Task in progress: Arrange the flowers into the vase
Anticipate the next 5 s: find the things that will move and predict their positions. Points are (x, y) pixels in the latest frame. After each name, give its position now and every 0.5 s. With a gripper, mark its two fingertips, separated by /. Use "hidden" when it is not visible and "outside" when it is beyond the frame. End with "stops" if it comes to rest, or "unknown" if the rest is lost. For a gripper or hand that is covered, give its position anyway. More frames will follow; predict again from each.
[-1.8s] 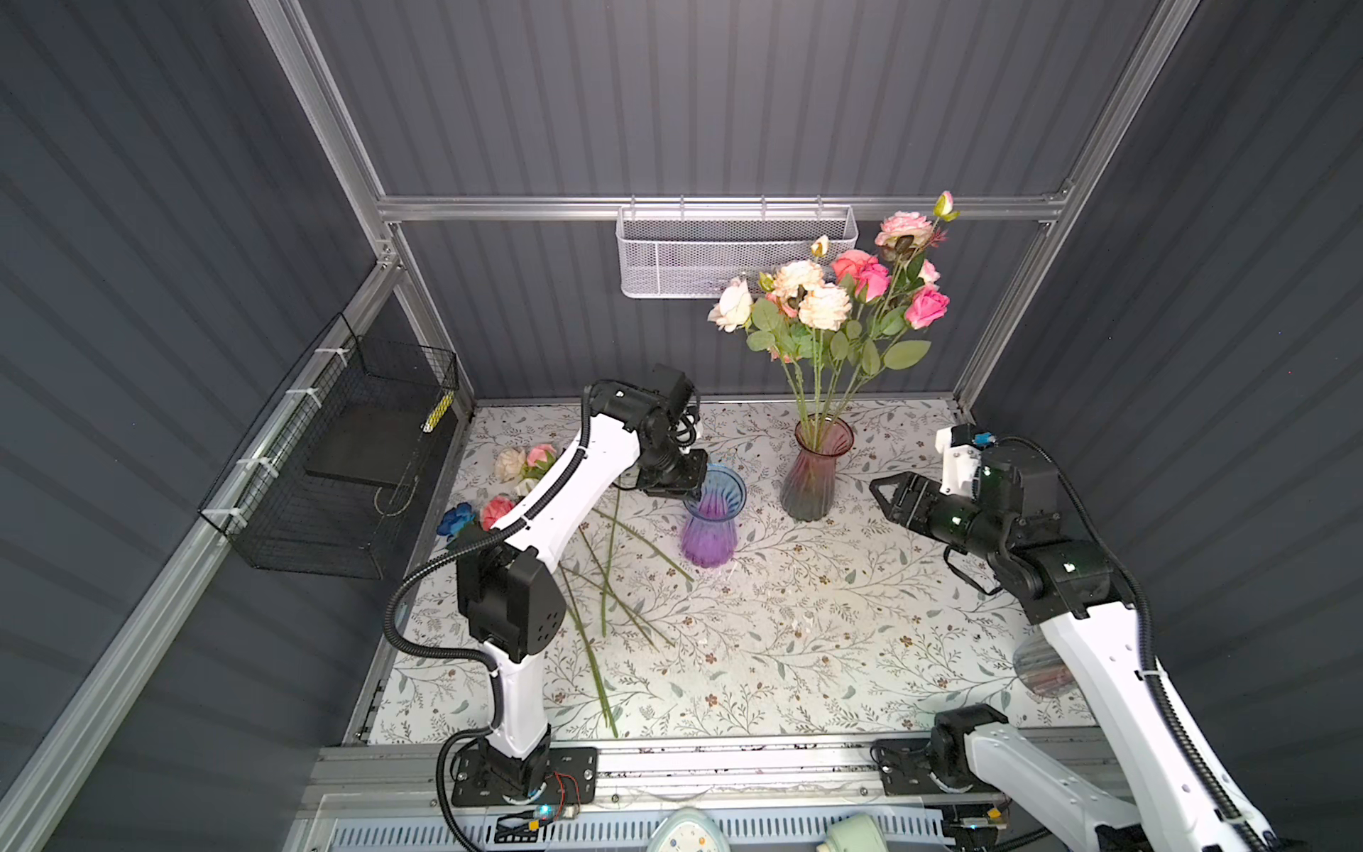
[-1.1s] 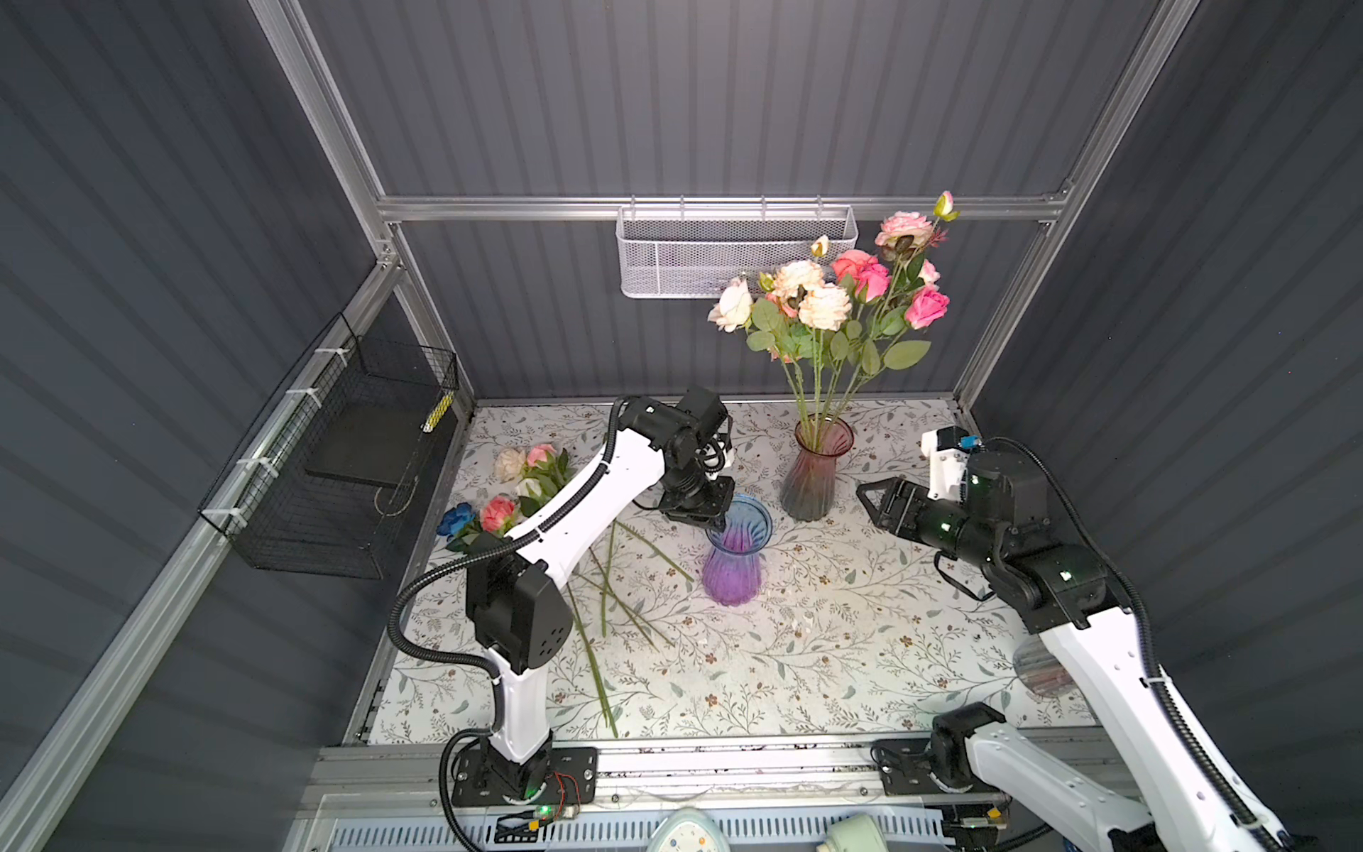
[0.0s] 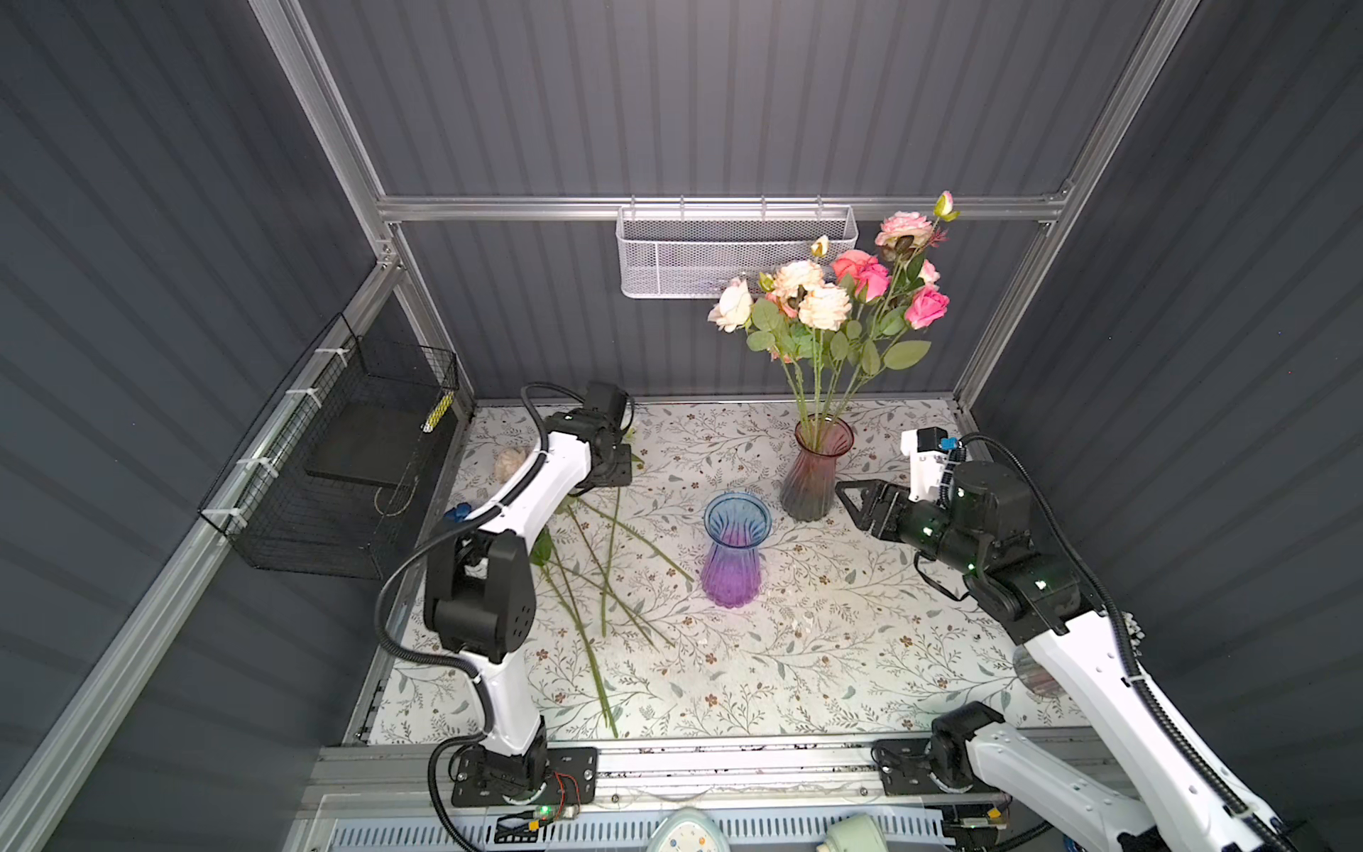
pale blue rose: (616, 515) (616, 515) (620, 511) (633, 400) (630, 341) (679, 298) (722, 319) (757, 432) stops
robot's left gripper: (595, 477)/(621, 475) (616, 478)/(629, 479) (629, 473)/(631, 473) (634, 367)/(636, 366) (637, 342)/(639, 342) (686, 320)/(688, 321) (728, 342)/(730, 343) (763, 442)/(767, 444) (735, 449)/(761, 461) (650, 455)/(684, 459) (561, 519)/(586, 509)
robot's right gripper: (836, 487)/(860, 492) (818, 490)/(842, 496) (815, 488)/(839, 493) (813, 491)/(834, 493) (817, 497)/(837, 497) (817, 499)/(837, 500) (817, 500)/(837, 502) (812, 506)/(831, 508) stops

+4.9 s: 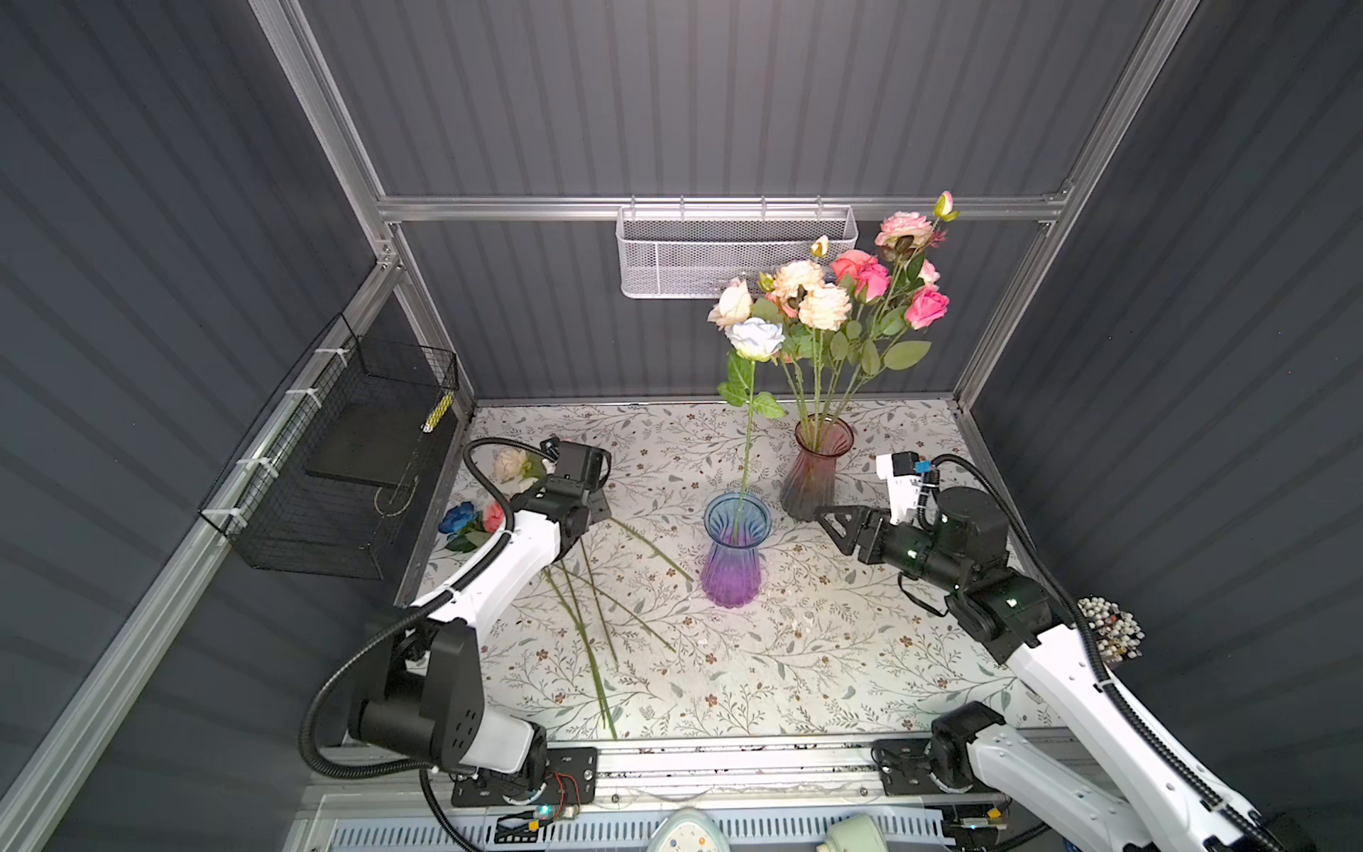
light pink rose: (581, 537) (581, 537) (589, 487) (594, 430) (602, 356) (629, 299) (718, 297) (753, 350) (752, 416) (739, 448) (737, 443)
robot's left gripper: (564, 509)/(589, 499) (578, 544)/(588, 540) (597, 504)/(599, 503) (603, 450)/(605, 450) (640, 403)/(642, 403) (652, 375)/(654, 376) (725, 379)/(727, 381) (749, 413)/(751, 414) (746, 459)/(749, 461) (734, 467)/(756, 483) (655, 451)/(699, 467)

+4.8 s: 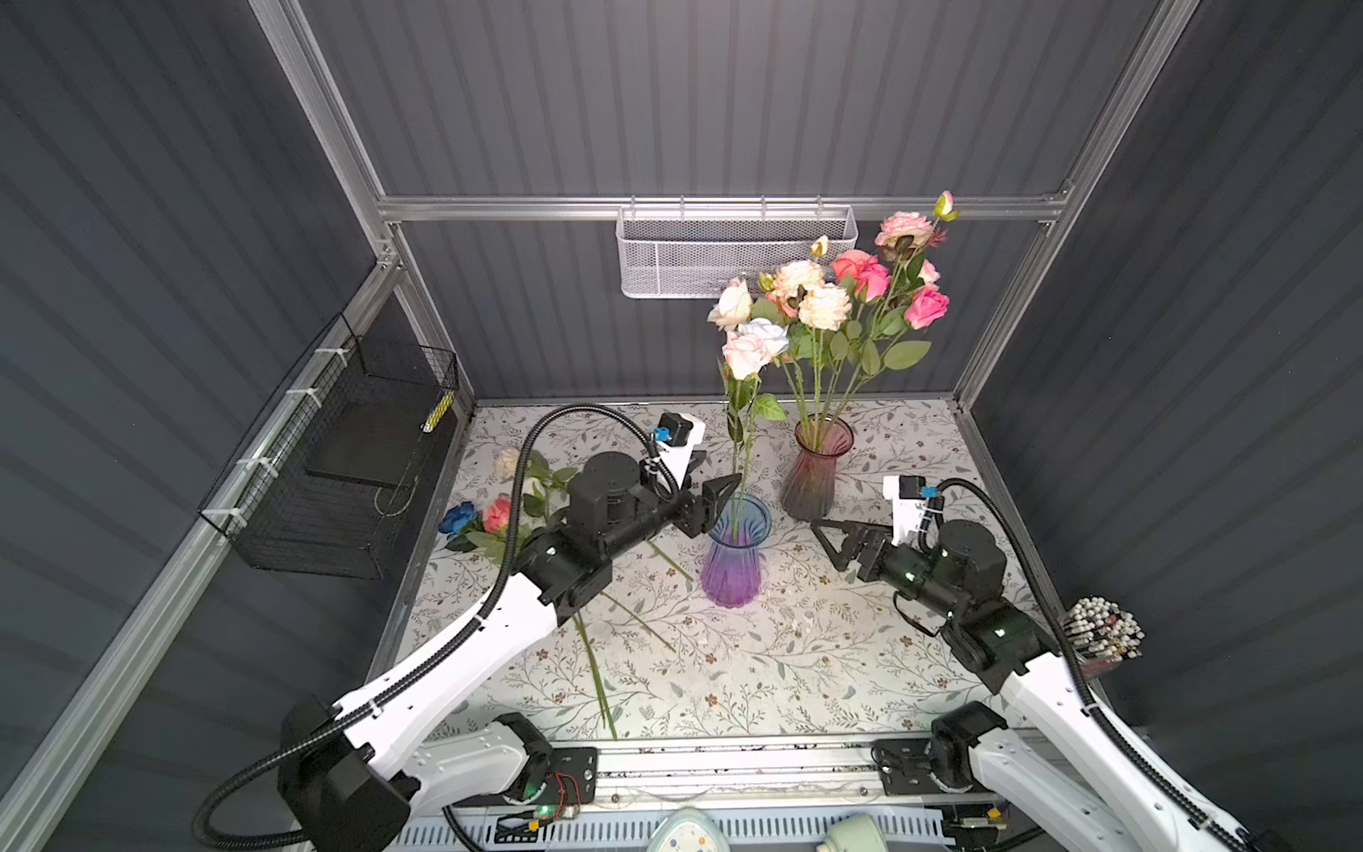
large cream rose: (584, 505) (584, 505) (584, 505) (584, 505) (585, 501) (589, 499) (593, 498) (596, 498) (598, 485) (603, 441) (633, 359)
white rosebud: (566, 590) (566, 590) (566, 590) (566, 590) (580, 580) (592, 567) stops
robot's left gripper: (708, 456)/(740, 478) (571, 489)/(608, 480) (551, 560)/(572, 549) (558, 565)/(569, 560) (569, 558)/(571, 557) (589, 504)/(590, 503) (582, 528)/(599, 519) (591, 508)/(606, 500) (604, 483)/(606, 482) (596, 453)/(599, 452) (598, 428)/(600, 428)

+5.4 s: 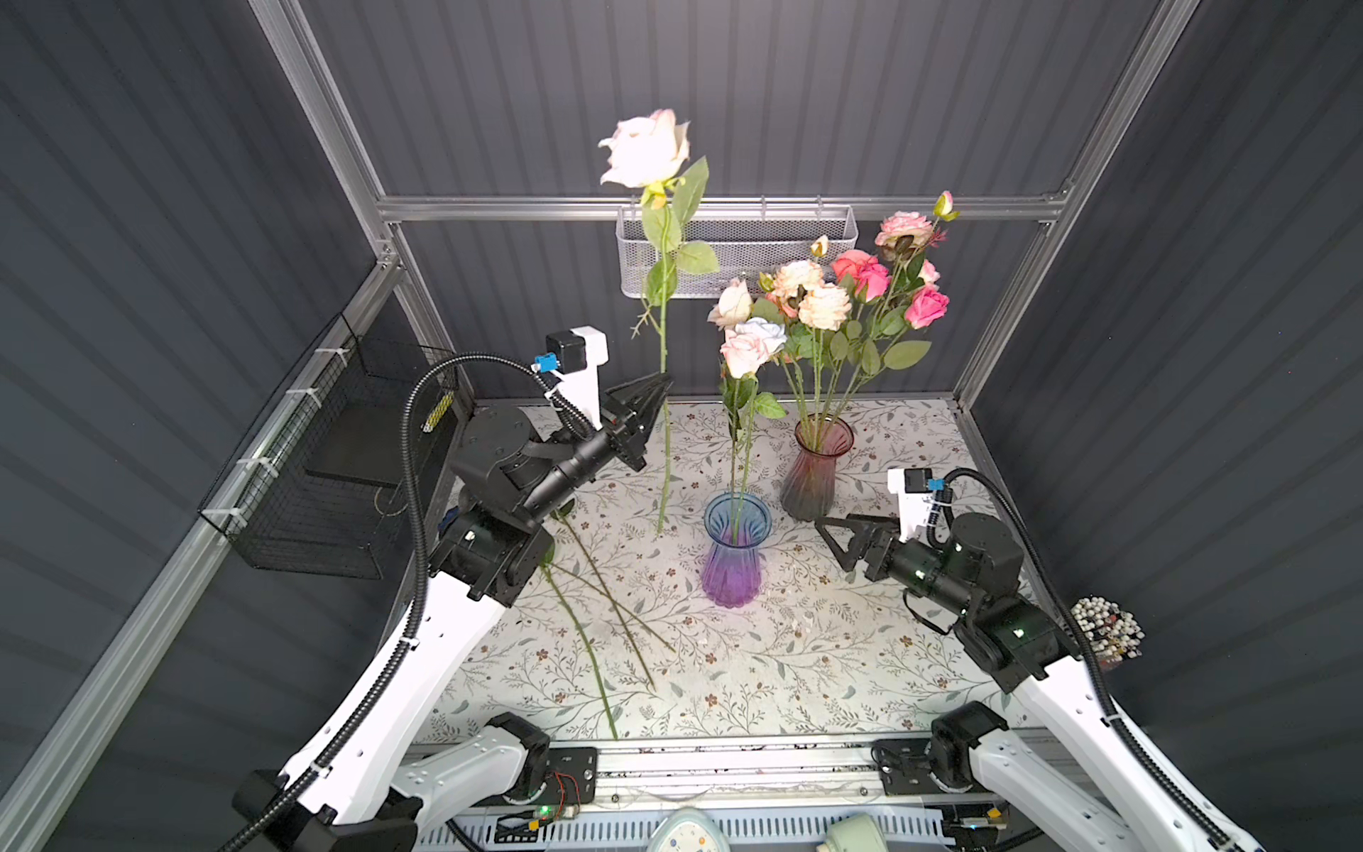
large cream rose: (660, 288) (785, 303) (840, 305) (824, 375) (802, 413) (817, 457) stops
robot's left gripper: (671, 376)/(673, 378) (779, 401)/(781, 403) (812, 400)/(814, 402) (805, 439)/(808, 441) (782, 474)/(785, 476) (769, 476)/(777, 482) (740, 474)/(753, 483) (598, 490)/(626, 486) (565, 542)/(586, 531) (569, 541)/(580, 535) (579, 537)/(581, 536)
robot's right gripper: (817, 522)/(845, 519) (820, 520)/(849, 517) (820, 521)/(849, 518) (819, 525)/(848, 523) (814, 525)/(844, 524) (812, 525)/(841, 524) (811, 525)/(840, 524) (817, 540)/(845, 539) (804, 562)/(828, 565) stops

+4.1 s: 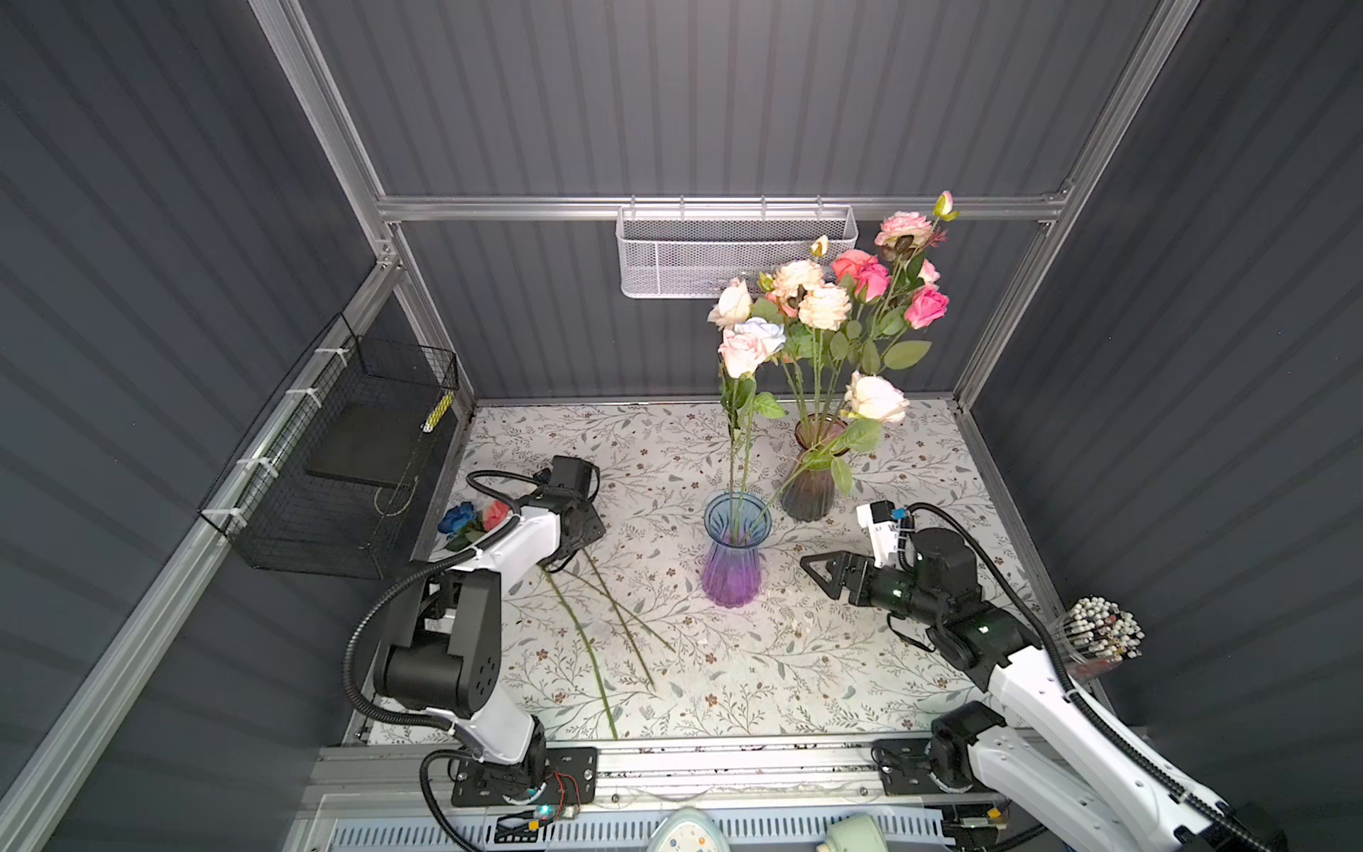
white rosebud: (594, 564) (591, 567) (588, 569) (600, 511) (611, 450) (621, 375) (629, 317) (719, 336) (756, 409) (756, 437) (774, 445)
robot's left gripper: (567, 541)/(587, 530) (570, 540)/(580, 535) (580, 537)/(583, 536) (589, 500)/(591, 499) (609, 431)/(611, 430) (627, 393)/(629, 393) (648, 332)/(650, 334) (747, 344)/(749, 346) (763, 420)/(765, 422) (766, 429)/(776, 437) (750, 429)/(779, 452)
robot's right gripper: (802, 562)/(826, 565) (799, 557)/(821, 561) (800, 558)/(822, 561) (805, 550)/(828, 552) (814, 539)/(839, 540) (816, 533)/(843, 533) stops

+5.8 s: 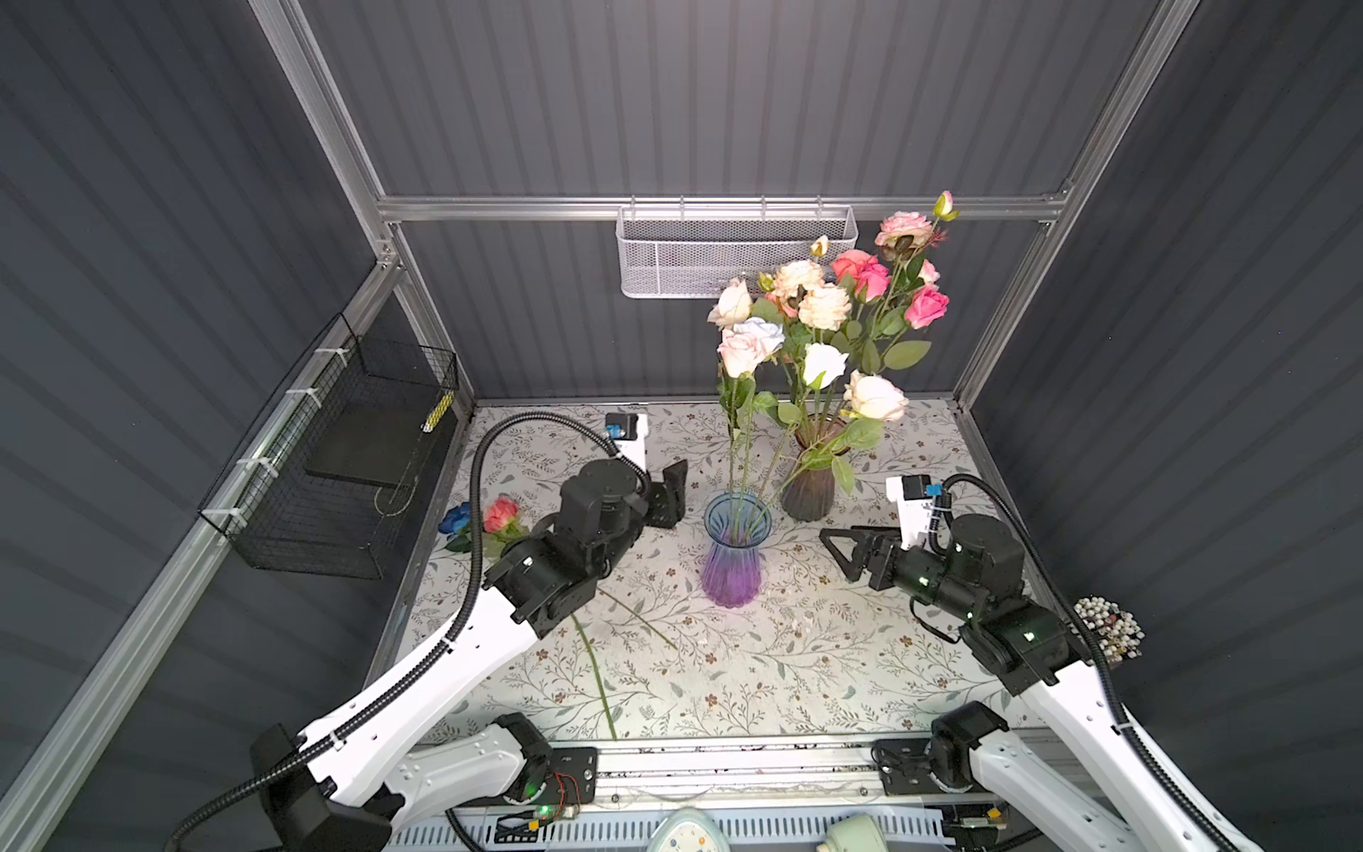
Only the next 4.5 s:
coral red rose: (558, 599) (558, 599) (558, 599) (558, 599) (558, 583) (558, 566) (576, 511) (610, 421) (639, 373) (662, 373)
robot's left gripper: (644, 460)/(684, 464) (546, 568)/(580, 549) (548, 589)/(562, 578) (550, 584)/(558, 578) (553, 585)/(558, 582) (551, 574)/(553, 572) (567, 505)/(570, 504) (605, 424)/(607, 424) (670, 411)/(672, 412) (674, 418)/(676, 419)
robot's right gripper: (821, 534)/(849, 531) (816, 543)/(844, 542) (812, 542)/(840, 542) (811, 543)/(839, 542) (814, 544)/(841, 543) (815, 544)/(842, 544) (822, 536)/(848, 534) (854, 504)/(873, 495) (723, 482)/(748, 465) (682, 472)/(704, 460)

